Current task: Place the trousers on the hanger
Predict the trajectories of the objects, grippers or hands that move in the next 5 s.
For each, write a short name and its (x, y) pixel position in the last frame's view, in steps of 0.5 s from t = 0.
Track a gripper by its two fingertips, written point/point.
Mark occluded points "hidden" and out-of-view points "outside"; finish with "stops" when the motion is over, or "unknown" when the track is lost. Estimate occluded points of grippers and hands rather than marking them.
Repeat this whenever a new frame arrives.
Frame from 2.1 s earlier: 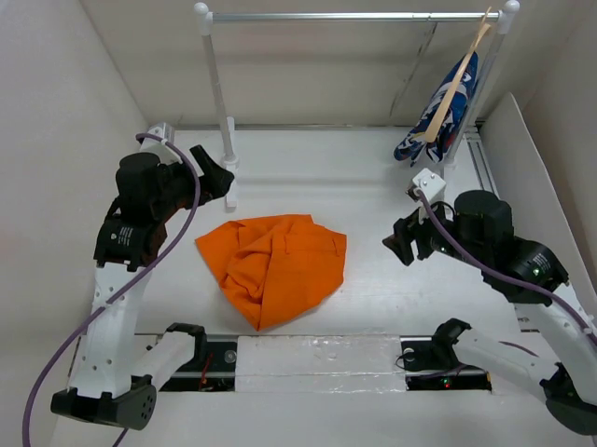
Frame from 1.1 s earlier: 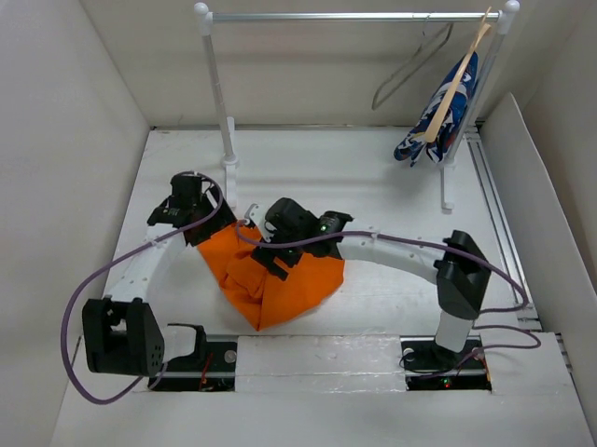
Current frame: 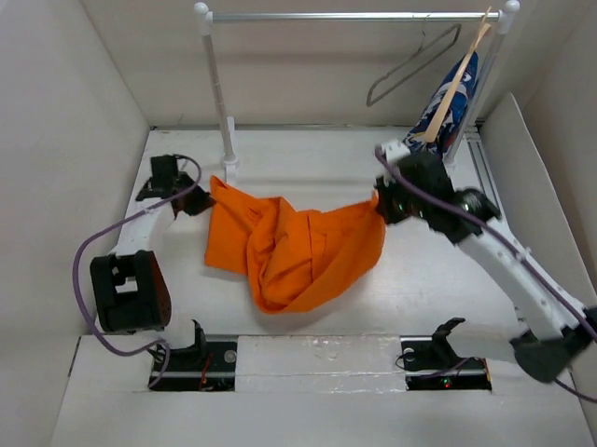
orange trousers: (292, 245) (294, 185) (286, 227) (306, 243) (298, 241) (298, 241) (302, 242) (308, 242) (312, 243) (312, 245) (312, 249)
robot's left gripper: (212, 202)/(214, 201) (155, 169)/(157, 166) (145, 201)/(147, 199) (142, 225)/(159, 201) (234, 254)/(251, 244) (264, 275)/(286, 267) (274, 268)/(291, 262) (280, 266)/(282, 265) (291, 288)/(293, 287) (305, 275)/(328, 271) (168, 245)/(183, 221)
robot's right gripper: (377, 207)/(377, 207) (450, 206)/(450, 206) (448, 245)/(448, 245) (447, 225)/(449, 224) (414, 275)/(432, 278) (418, 285)/(427, 289) (415, 282)/(415, 282) (438, 203)/(438, 204) (462, 172)/(466, 175) (356, 273)/(365, 270) (312, 297)/(322, 284)

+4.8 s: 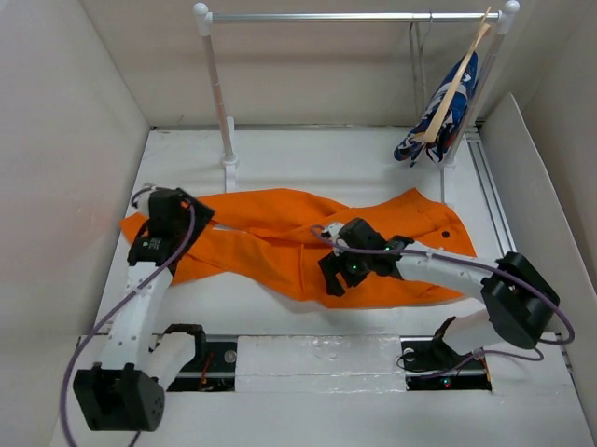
orange trousers: (312, 249) (315, 251) (324, 257) (323, 255) (320, 244) (331, 259) (331, 259) (328, 258) (326, 257) (323, 256) (321, 255)
robot's left gripper: (197, 232)/(213, 211) (165, 236)/(179, 212) (172, 230)/(186, 209) (179, 211)/(180, 209) (155, 134)/(156, 132) (155, 245)/(156, 243) (154, 210)/(163, 199) (212, 226)/(233, 220) (219, 226)/(221, 226) (137, 176)/(149, 169) (180, 188)/(205, 175)
robot's right gripper: (327, 293)/(344, 279) (328, 294)/(328, 294) (356, 322)/(371, 303) (347, 310)/(362, 292) (345, 297)/(361, 281) (356, 280)/(373, 265) (365, 273)/(373, 266) (363, 273)/(372, 264) (363, 275)/(372, 267) (362, 274)/(372, 265) (407, 232)/(407, 232)

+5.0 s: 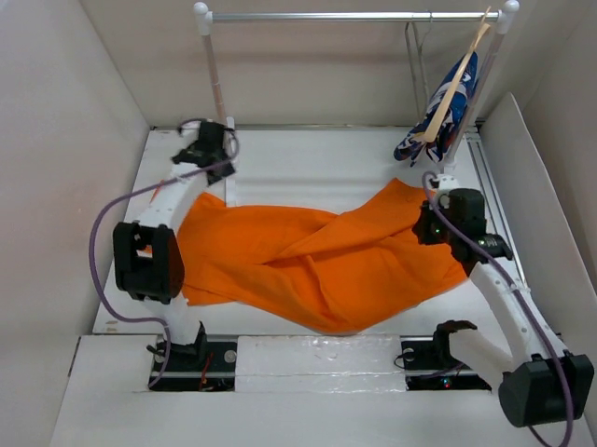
orange trousers: (321, 255) (321, 255) (324, 257) (328, 261) stops
robot's left gripper: (195, 187)/(221, 175) (253, 226)/(278, 219) (284, 227)/(308, 227) (314, 230)/(338, 236) (332, 238)/(334, 238) (330, 239)/(332, 239) (316, 234)/(324, 235) (221, 209)/(235, 200) (162, 243)/(174, 221) (157, 256)/(168, 234) (152, 262)/(162, 239)
robot's right gripper: (412, 228)/(412, 228) (458, 221)/(475, 234) (480, 259)/(482, 262) (499, 286)/(501, 289) (463, 205)/(466, 206) (421, 192)/(437, 193) (412, 197)/(427, 200) (421, 204)/(421, 204) (428, 195)/(428, 195) (413, 196)/(431, 201) (424, 206)/(424, 206)

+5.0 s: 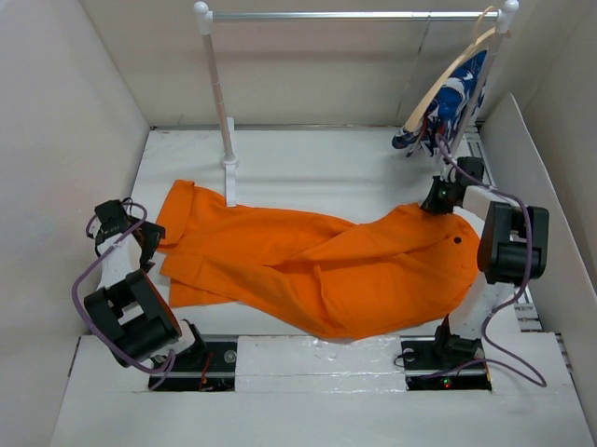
orange trousers: (330, 263) (330, 263) (330, 263) (330, 263) (330, 263) (334, 260) (336, 259) (336, 257) (338, 249) (345, 259) (344, 248)
robot's left gripper: (152, 262)/(162, 239) (161, 250)/(175, 231) (160, 244)/(175, 228) (161, 241)/(176, 225) (166, 234)/(182, 219) (164, 239)/(186, 224) (171, 249)/(188, 239) (176, 235)/(179, 234) (117, 155)/(119, 153) (104, 200)/(106, 197) (139, 160)/(140, 158)
robot's right gripper: (422, 207)/(422, 207) (453, 171)/(453, 171) (410, 199)/(427, 203) (413, 203)/(415, 204) (440, 200)/(440, 200) (460, 189)/(460, 189) (451, 185)/(451, 185) (451, 183)/(451, 183) (464, 174)/(464, 174) (479, 179)/(479, 179) (480, 166)/(480, 166)

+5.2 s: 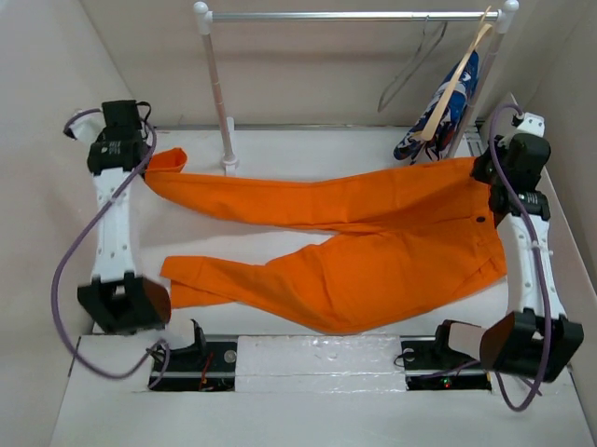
orange trousers: (343, 242) (335, 243) (347, 254) (347, 252) (346, 252) (344, 248) (342, 242) stops
robot's left gripper: (131, 165)/(132, 162) (98, 176)/(100, 173) (146, 152)/(148, 150) (188, 201)/(207, 192) (202, 193)/(209, 191) (158, 192)/(159, 190) (151, 179)/(152, 178) (139, 176)/(159, 160) (164, 235)/(185, 216) (149, 229)/(164, 209) (155, 232)/(172, 209)
robot's right gripper: (480, 159)/(480, 159) (489, 162)/(489, 162) (474, 163)/(474, 163) (469, 160)/(469, 160) (464, 168)/(464, 168) (476, 168)/(476, 168) (479, 158)/(479, 158) (467, 160)/(482, 165) (397, 175)/(397, 175) (349, 216)/(358, 211) (346, 212)/(355, 205)

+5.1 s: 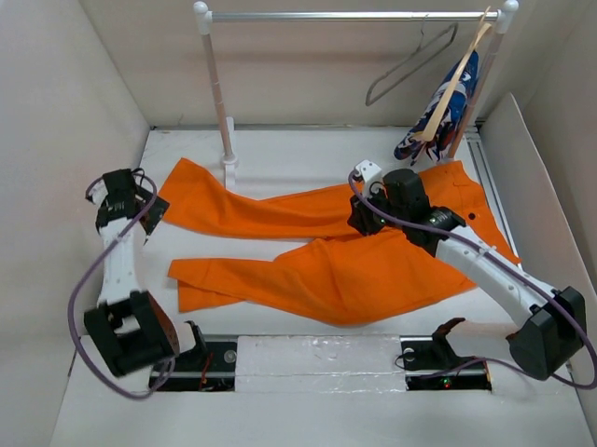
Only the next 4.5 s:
orange trousers: (344, 239) (344, 239) (344, 239) (333, 238) (325, 237) (326, 237) (329, 236) (331, 236) (324, 238) (329, 245)
robot's left gripper: (145, 238)/(162, 214) (167, 290)/(178, 269) (181, 279)/(183, 275) (146, 226)/(147, 224) (148, 205)/(149, 202) (142, 199)/(143, 196) (175, 200)/(177, 198) (147, 198)/(150, 196) (93, 200)/(95, 197) (131, 218)/(134, 216)
robot's right gripper: (347, 222)/(352, 217) (355, 226)/(361, 220) (358, 222)/(365, 216) (371, 220)/(379, 214) (392, 232)/(403, 228) (428, 248)/(428, 248) (485, 271)/(503, 286) (474, 283)/(481, 291) (515, 280)/(515, 280) (537, 264)/(537, 264)

